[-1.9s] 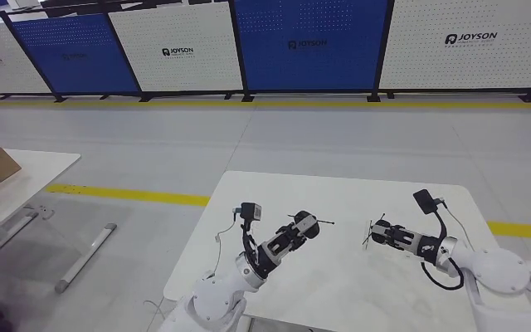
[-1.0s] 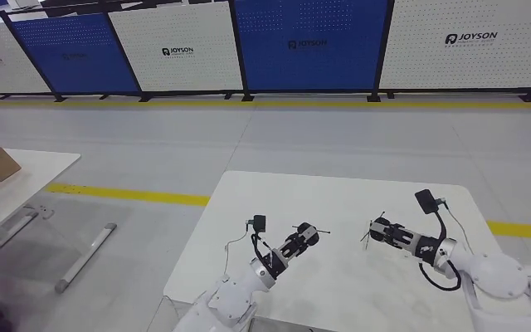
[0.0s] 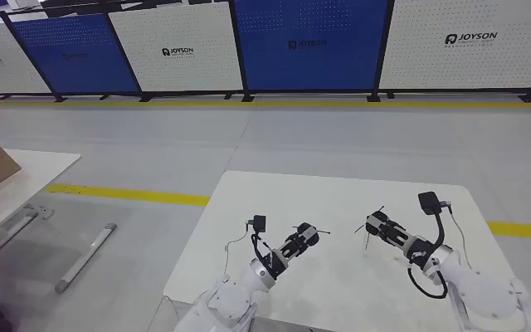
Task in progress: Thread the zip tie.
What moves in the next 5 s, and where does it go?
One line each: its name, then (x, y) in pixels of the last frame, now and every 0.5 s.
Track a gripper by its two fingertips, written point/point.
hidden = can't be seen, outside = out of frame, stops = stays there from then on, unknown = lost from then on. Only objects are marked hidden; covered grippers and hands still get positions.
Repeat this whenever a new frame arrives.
black zip tie: (369, 219) (369, 219) (369, 219) (368, 217) (363, 214) (356, 212) (348, 210) (344, 212) (343, 213) (338, 214) (335, 215)
robot's right gripper: (365, 217)/(365, 217) (365, 217)/(365, 217) (365, 217)/(365, 217) (365, 217)/(365, 217) (354, 207)/(354, 207) (350, 207)/(350, 207) (343, 207)/(344, 207) (341, 209)/(341, 209) (339, 210)/(340, 210) (335, 211)/(335, 211) (331, 211)/(332, 211)

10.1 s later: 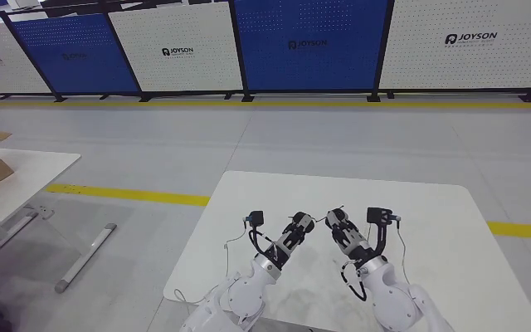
robot's right gripper: (326, 211)/(326, 211) (330, 209)/(330, 209) (330, 209)/(330, 209) (327, 210)/(338, 212) (330, 216)/(333, 216) (331, 216)/(331, 216) (330, 217)/(331, 217) (329, 217)/(329, 217) (328, 218)/(328, 218) (325, 218)/(330, 218) (323, 224)/(351, 225)

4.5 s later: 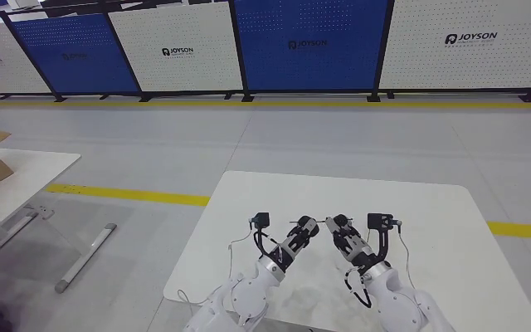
robot's right gripper: (325, 218)/(330, 218) (323, 224)/(351, 225) (323, 224)/(351, 225) (323, 224)/(351, 225) (323, 224)/(351, 225) (322, 224)/(350, 225) (321, 225)/(352, 220) (321, 229)/(352, 220) (323, 226)/(354, 214) (324, 223)/(357, 210) (318, 222)/(342, 211)

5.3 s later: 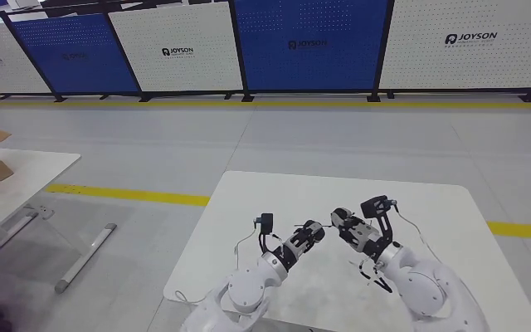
robot's right gripper: (328, 214)/(329, 213) (327, 216)/(327, 215) (317, 227)/(343, 214) (328, 219)/(334, 216) (330, 219)/(330, 219) (332, 218)/(332, 217) (324, 224)/(343, 214) (332, 218)/(333, 218) stops

